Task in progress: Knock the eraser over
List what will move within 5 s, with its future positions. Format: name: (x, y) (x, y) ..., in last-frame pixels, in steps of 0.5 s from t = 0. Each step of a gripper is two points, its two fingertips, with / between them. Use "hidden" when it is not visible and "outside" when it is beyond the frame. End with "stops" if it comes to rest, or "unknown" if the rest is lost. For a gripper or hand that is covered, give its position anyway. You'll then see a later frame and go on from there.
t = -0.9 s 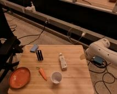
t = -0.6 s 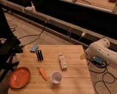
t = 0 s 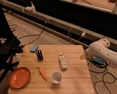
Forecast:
black eraser with white stripes: (39, 55) (39, 55) (39, 55) (39, 55) (39, 55) (39, 55) (39, 55) (39, 55) (39, 55) (39, 55) (34, 57)
robot's right gripper: (81, 58)/(92, 55) (81, 58)/(92, 55) (84, 57)/(89, 56) (80, 55)/(81, 54) (69, 54)/(69, 53) (64, 54)/(65, 54) (61, 53)/(62, 53) (54, 50)/(55, 50) (49, 50)/(49, 50) (43, 51)/(43, 51) (37, 54)/(38, 54)

